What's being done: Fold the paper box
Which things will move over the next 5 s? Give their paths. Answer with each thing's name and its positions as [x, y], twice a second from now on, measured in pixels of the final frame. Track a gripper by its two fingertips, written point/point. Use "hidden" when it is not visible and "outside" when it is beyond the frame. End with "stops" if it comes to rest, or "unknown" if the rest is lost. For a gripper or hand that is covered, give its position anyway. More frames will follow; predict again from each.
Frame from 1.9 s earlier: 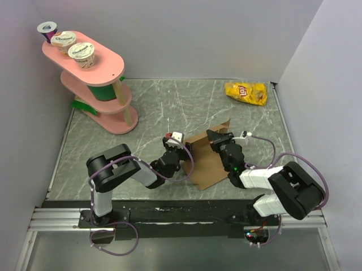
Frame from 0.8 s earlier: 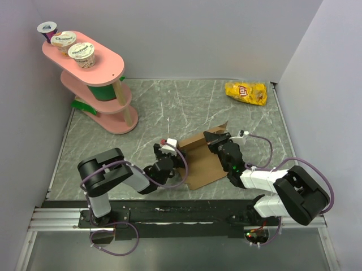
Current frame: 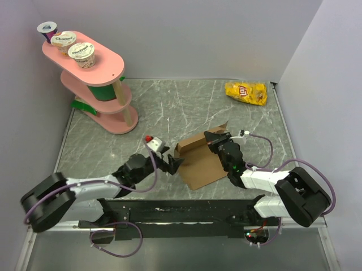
brown cardboard box: [204, 157] [204, 157] [204, 156] [204, 155] [203, 154] [202, 153] [201, 152] [200, 149] [199, 146] [200, 139] [200, 136]
robot's left gripper: [169, 147]/[183, 158] [165, 156]/[175, 161] [172, 151]/[179, 155] [171, 150]/[182, 154] [168, 147]/[181, 150] [166, 144]/[182, 147] [166, 143]/[182, 146] [167, 139]/[181, 142] [172, 136]/[179, 139] [175, 136]/[178, 137] [175, 129]/[179, 130]
robot's right gripper: [206, 132]/[206, 132] [206, 132]/[206, 132] [207, 132]/[207, 132] [207, 132]/[207, 132] [207, 131]/[207, 131] [207, 131]/[207, 131] [206, 131]/[206, 131] [206, 131]/[206, 131] [204, 130]/[204, 130] [201, 130]/[205, 135] [202, 125]/[217, 129]

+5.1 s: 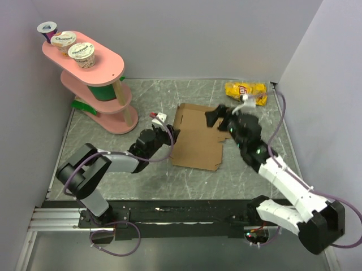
brown cardboard box: [200, 136] [200, 136] [200, 136] [200, 136] [193, 146] [187, 156] [180, 162] [180, 159] [185, 153] [184, 156] [185, 156]
robot's left gripper: [173, 127]/[179, 129] [164, 121]/[179, 125] [168, 118]/[181, 118] [176, 118]/[177, 118] [173, 127]/[173, 127] [168, 131]/[168, 131] [166, 132]/[166, 132] [153, 134]/[168, 139] [138, 138]/[154, 141] [138, 123]/[152, 124] [150, 127]/[161, 130]
robot's right gripper: [206, 112]/[223, 114] [199, 98]/[213, 93] [201, 101]/[211, 96] [201, 111]/[209, 106] [203, 103]/[210, 94] [195, 140]/[201, 131] [196, 136]/[196, 136] [194, 133]/[194, 133] [193, 131]/[193, 131] [190, 133]/[190, 133] [190, 134]/[190, 134]

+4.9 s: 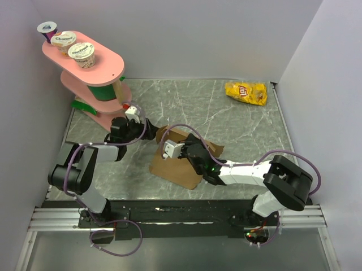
brown cardboard box: [184, 156] [185, 157] [186, 157] [186, 157] [186, 156] [188, 155] [187, 154] [186, 152] [185, 151] [185, 150] [186, 148]
robot's left gripper: [148, 126]/[159, 129] [151, 134]/[164, 137] [153, 138]/[165, 142] [158, 135]/[169, 141] [162, 132]/[171, 137] [165, 131]/[175, 136] [169, 128]/[179, 134] [178, 128]/[181, 131] [178, 125]/[187, 133] [169, 129]/[179, 137] [158, 130]/[169, 138]
robot's right gripper: [190, 134]/[190, 134] [191, 134]/[191, 134] [191, 134]/[191, 134] [191, 134]/[191, 134] [193, 133]/[193, 133] [195, 135]/[195, 135] [194, 137]/[194, 137] [195, 135]/[195, 135] [191, 137]/[191, 137] [188, 136]/[188, 136] [194, 128]/[194, 128]

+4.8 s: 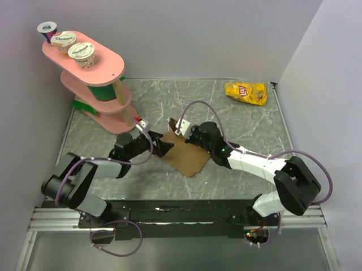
brown cardboard box: [187, 148] [186, 147] [186, 146] [186, 146] [186, 145] [186, 145] [185, 145] [184, 147] [186, 155] [190, 162] [186, 165]
robot's left gripper: [162, 135]/[173, 144] [155, 119]/[166, 125] [162, 117]/[171, 124] [167, 118]/[175, 125] [174, 119]/[181, 125] [179, 118]/[184, 124] [176, 121]/[181, 124] [176, 124]/[176, 124] [173, 133]/[173, 133] [168, 139]/[168, 139] [169, 140]/[169, 140]
robot's right gripper: [191, 130]/[191, 130] [194, 127]/[194, 127] [194, 126]/[194, 126] [194, 125]/[194, 125] [195, 124]/[195, 124] [196, 124]/[196, 124] [196, 124]/[196, 124] [193, 133]/[199, 126] [186, 133]/[193, 123] [182, 132]/[185, 126] [184, 134]/[185, 133]

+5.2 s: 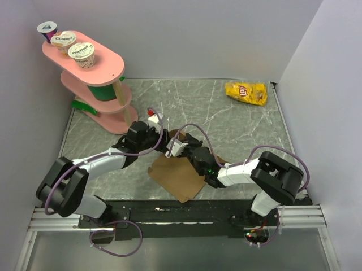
brown cardboard box: [184, 165] [184, 166] [184, 167] [185, 168] [186, 169] [185, 169] [186, 169] [191, 167] [195, 165] stops
robot's left gripper: [166, 139]/[174, 143] [147, 137]/[158, 140] [158, 132]/[167, 135] [161, 142]/[170, 145] [165, 143]/[173, 148] [170, 142]/[175, 146] [175, 145]/[176, 145] [170, 151]/[170, 151] [167, 152]/[167, 152] stops
robot's right gripper: [186, 133]/[186, 133] [187, 134]/[187, 134] [187, 134]/[187, 134] [187, 135]/[187, 135] [186, 137]/[186, 137] [186, 137]/[186, 137] [188, 137]/[188, 137] [184, 145]/[198, 132] [184, 137]/[198, 138] [202, 128]/[208, 136] [199, 129]/[203, 136]

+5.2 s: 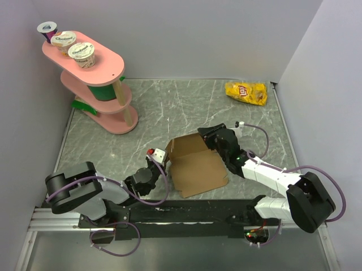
brown cardboard box: [198, 164] [200, 163] [202, 161] [204, 160] [204, 160] [208, 161] stops
robot's left gripper: [168, 153]/[168, 153] [172, 153]/[172, 153] [166, 153]/[179, 163] [159, 159]/[167, 164] [170, 158]/[173, 160] [180, 156]/[180, 156] [184, 152]/[184, 152] [174, 153]/[188, 159] [154, 149]/[164, 153] [169, 151]/[176, 155] [175, 153]/[182, 159]
robot's right gripper: [200, 129]/[202, 133] [203, 132]/[203, 132] [204, 133]/[204, 133] [204, 134]/[204, 134] [204, 134]/[204, 134] [207, 133]/[207, 133] [212, 134]/[212, 134] [211, 136]/[211, 136] stops

